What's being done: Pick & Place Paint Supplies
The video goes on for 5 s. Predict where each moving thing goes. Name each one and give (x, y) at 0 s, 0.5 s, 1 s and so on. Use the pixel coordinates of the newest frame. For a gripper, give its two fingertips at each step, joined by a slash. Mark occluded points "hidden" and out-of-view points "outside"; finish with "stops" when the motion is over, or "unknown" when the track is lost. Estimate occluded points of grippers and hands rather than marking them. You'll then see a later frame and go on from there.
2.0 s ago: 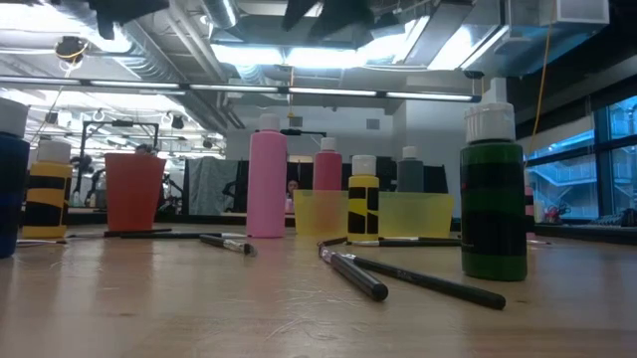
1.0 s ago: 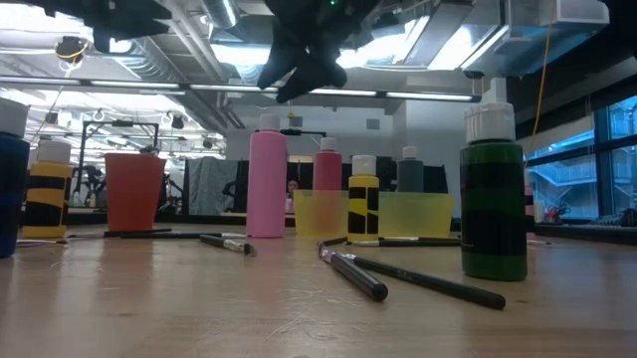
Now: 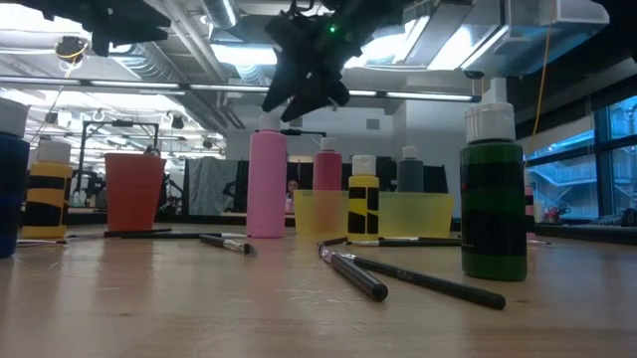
light pink paint bottle: (267, 179) (267, 179) (267, 179) (267, 179) (270, 160) (278, 113) (286, 66) (349, 75) (374, 88) (367, 119) (368, 123)
robot's left gripper: (169, 37)/(172, 27) (169, 37)/(172, 27) (169, 40)/(171, 30) (169, 41)/(171, 31) (168, 43)/(171, 34) (168, 43)/(171, 34) (167, 48)/(169, 40) (164, 58)/(166, 50) (164, 58)/(166, 50) (162, 63)/(164, 55) (162, 64)/(163, 56)
robot's right gripper: (265, 110)/(283, 120) (259, 125)/(277, 136) (261, 129)/(276, 138) (264, 133)/(272, 137) (265, 131)/(274, 136) (252, 76)/(261, 85) (286, 22)/(295, 33) (342, 34)/(353, 40) (363, 56)/(374, 57) (351, 93)/(362, 93) (356, 91)/(366, 89)

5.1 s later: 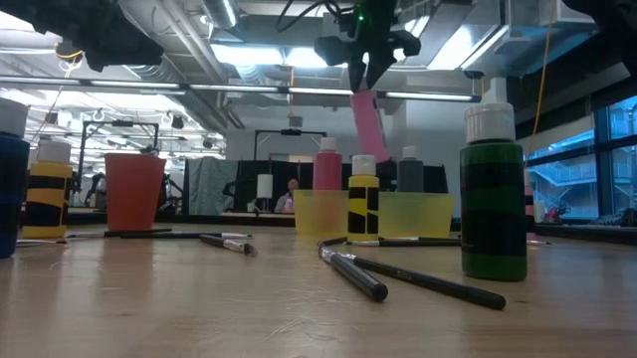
light pink paint bottle: (368, 122) (363, 126) (356, 127) (383, 96) (424, 63) (448, 51) (427, 82) (421, 124) (416, 162) (414, 178) (415, 182)
robot's left gripper: (162, 64)/(163, 56) (162, 64)/(164, 57) (160, 66)/(164, 60) (160, 66)/(163, 60) (160, 66)/(163, 60) (158, 70)/(162, 64) (157, 74)/(161, 67) stops
robot's right gripper: (356, 92)/(366, 90) (351, 97)/(362, 96) (347, 98)/(356, 97) (350, 69)/(360, 70) (419, 27)/(427, 28) (459, 15)/(463, 20) (410, 32)/(412, 43) (409, 87)/(415, 92) (410, 128)/(417, 130) (406, 142)/(414, 143) (407, 143)/(415, 144)

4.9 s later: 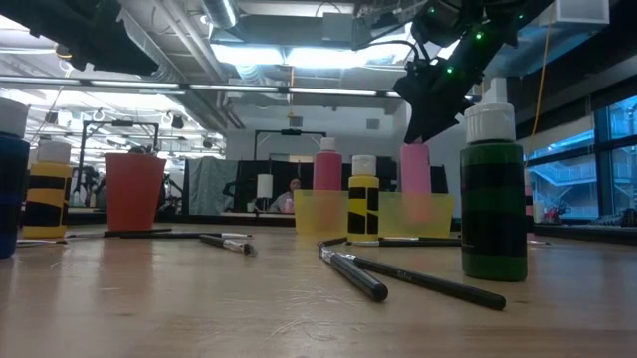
robot's right gripper: (407, 143)/(415, 144) (409, 153)/(417, 154) (407, 154)/(418, 156) (401, 150)/(417, 153) (402, 109)/(415, 115) (401, 27)/(404, 53) (410, 62)/(410, 87) (416, 145)/(411, 158) (397, 168)/(392, 175) (395, 188)/(388, 193) (392, 213)/(383, 215)

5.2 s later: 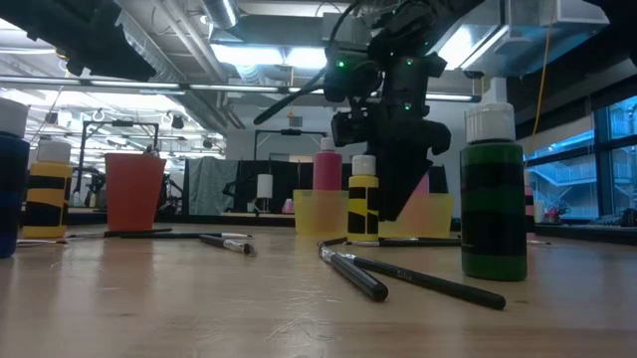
robot's right gripper: (389, 219)/(380, 220) (383, 219)/(374, 220) (387, 220)/(377, 221) (387, 221)/(378, 221) (386, 234)/(378, 233) (387, 239)/(379, 239) (386, 239)/(381, 239) stops

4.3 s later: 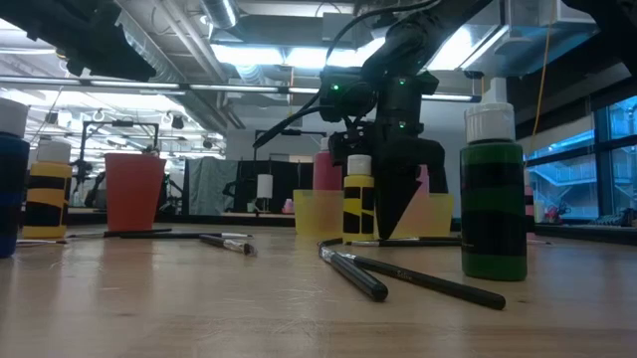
black paintbrush: (422, 239) (422, 239) (422, 239) (424, 231) (424, 227) (427, 226) (431, 225) (434, 215) (433, 163) (432, 112) (384, 53)
robot's left gripper: (150, 80)/(156, 76) (150, 80)/(156, 76) (150, 80)/(156, 76) (150, 80)/(156, 76) (151, 80)/(156, 76) (151, 80)/(156, 76) (151, 80)/(156, 76) (151, 80)/(156, 76) (151, 80)/(156, 76) (156, 78)/(158, 71) (174, 1)/outside
robot's right gripper: (384, 238)/(384, 238) (386, 238)/(385, 238) (387, 238)/(384, 239) (392, 251)/(389, 251) (392, 253)/(390, 252) (392, 253)/(392, 253) (394, 245)/(394, 245) (395, 236)/(395, 236) (391, 211)/(391, 211) (384, 128)/(384, 128) (314, 27)/(314, 27)

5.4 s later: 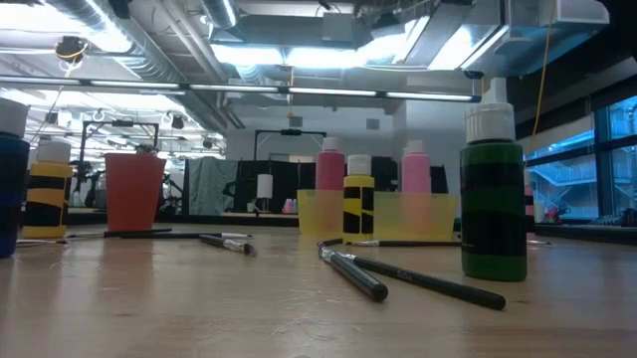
robot's left gripper: outside outside outside outside outside outside outside outside outside outside (178, 39)/(178, 37)

